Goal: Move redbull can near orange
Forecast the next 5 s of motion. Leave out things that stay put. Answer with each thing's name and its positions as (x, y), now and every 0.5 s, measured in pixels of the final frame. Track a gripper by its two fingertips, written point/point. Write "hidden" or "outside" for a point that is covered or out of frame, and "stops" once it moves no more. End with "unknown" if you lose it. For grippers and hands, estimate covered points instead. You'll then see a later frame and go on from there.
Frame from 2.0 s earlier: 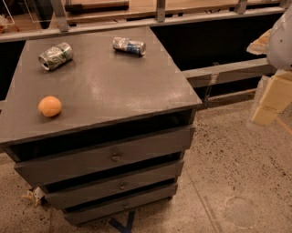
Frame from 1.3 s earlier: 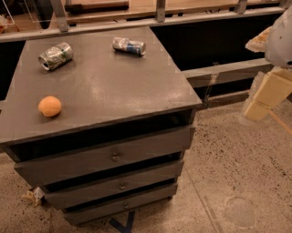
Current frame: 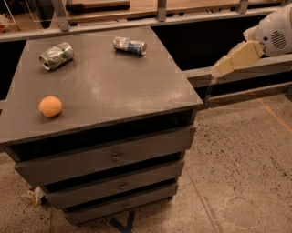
robot gripper with yellow fingers: (214, 73)/(224, 56) (200, 57)/(204, 48) (191, 49)/(195, 42) (185, 46)/(190, 40) (177, 40)/(181, 35) (166, 32)/(170, 26) (156, 25)/(160, 21) (151, 25)/(155, 21) (146, 29)/(150, 24) (141, 35)/(145, 29) (136, 41)/(140, 34)

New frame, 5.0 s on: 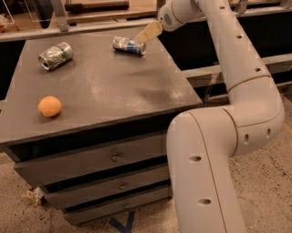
robot gripper with yellow fingers: (136, 41)/(140, 34) (134, 38)/(138, 31) (132, 35)/(136, 29) (130, 33)/(134, 27) (130, 33)/(134, 28) (130, 31)/(134, 26) (125, 42)/(130, 36) (123, 54)/(129, 47) (124, 59)/(130, 51) (125, 57)/(130, 50) (123, 56)/(129, 47)

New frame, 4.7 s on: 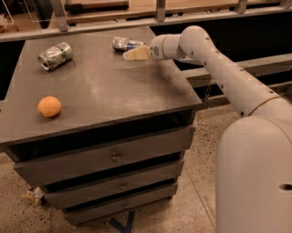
silver and blue Red Bull can: (129, 46) (129, 46) (129, 46) (129, 46) (129, 46) (133, 44) (135, 39) (120, 42) (108, 52) (98, 64) (95, 67)
robot gripper with yellow fingers: (125, 56)/(130, 49) (123, 55)/(129, 46) (122, 54)/(129, 44) (124, 53)/(131, 44) (129, 51)/(134, 43) (133, 49)/(138, 42) (136, 44)/(141, 36) (124, 48)/(128, 38) (112, 57)/(116, 47) (102, 68)/(106, 59) (99, 72)/(102, 63)

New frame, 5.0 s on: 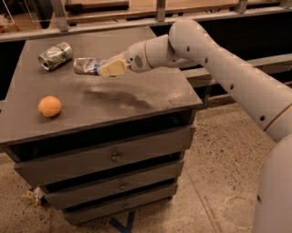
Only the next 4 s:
silver and blue Red Bull can: (95, 67) (88, 71) (83, 77) (79, 83) (77, 86) (76, 89) (75, 92) stops
robot gripper with yellow fingers: (99, 72)/(102, 63) (94, 75)/(97, 66) (88, 81)/(91, 72) (83, 87)/(87, 78) (81, 89)/(85, 81) (80, 92)/(84, 84) (77, 95)/(83, 84) (78, 95)/(87, 83) (92, 91)/(99, 81)

